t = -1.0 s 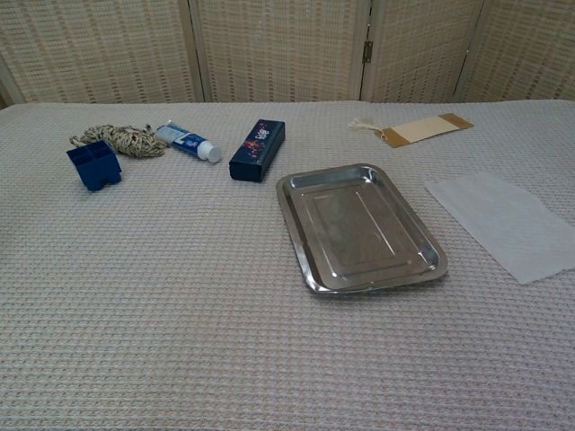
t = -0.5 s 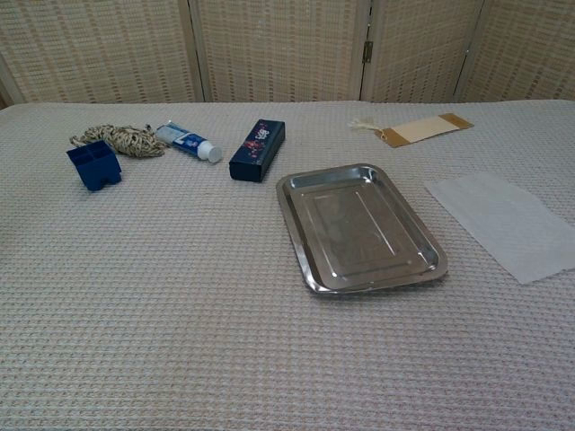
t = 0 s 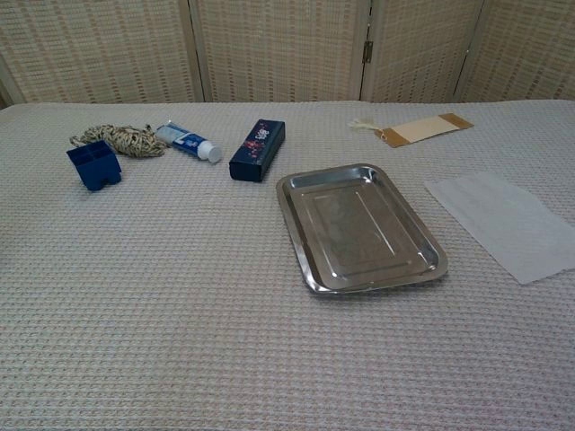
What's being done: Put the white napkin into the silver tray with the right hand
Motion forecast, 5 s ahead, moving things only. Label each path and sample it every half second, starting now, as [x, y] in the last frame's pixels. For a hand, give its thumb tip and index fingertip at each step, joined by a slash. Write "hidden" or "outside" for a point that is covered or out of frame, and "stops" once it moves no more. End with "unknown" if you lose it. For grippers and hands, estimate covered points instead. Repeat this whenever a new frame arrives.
white napkin: [506, 224] [506, 224] [506, 224] [503, 222] [502, 221] [510, 230] [505, 206] [463, 139] [387, 129] [353, 201] [352, 214]
right robot hand: outside outside [573, 268]/[551, 230] [559, 264]/[534, 231] [552, 260]/[530, 236] [556, 260]/[549, 247] [543, 220]/[541, 212] [486, 133]/[488, 124] [408, 136]/[408, 121] [381, 228]/[375, 211] [381, 247]/[374, 228]

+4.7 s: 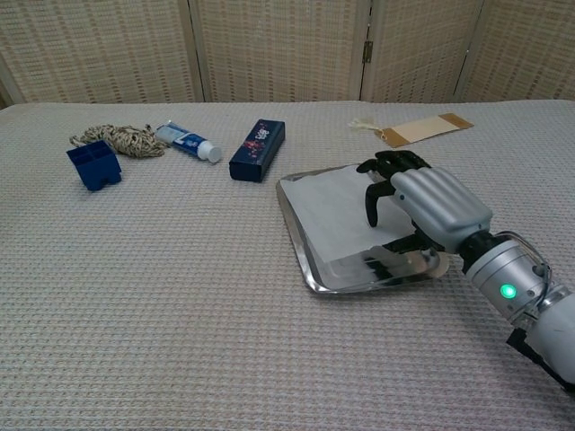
white napkin: [350, 211] [352, 216] [353, 221] [353, 225] [357, 226] [355, 221] [354, 228] [352, 226] [351, 224] [355, 228] [356, 228]
right robot hand: [380, 245]/[373, 226] [381, 249]/[375, 229] [379, 254]/[358, 206] [382, 260]/[340, 178] [401, 261]/[356, 194] [394, 247]/[350, 187] [402, 261]/[354, 202] [404, 256]/[353, 194] [404, 261]/[354, 195] [416, 244]/[363, 168] [421, 219]/[370, 127]

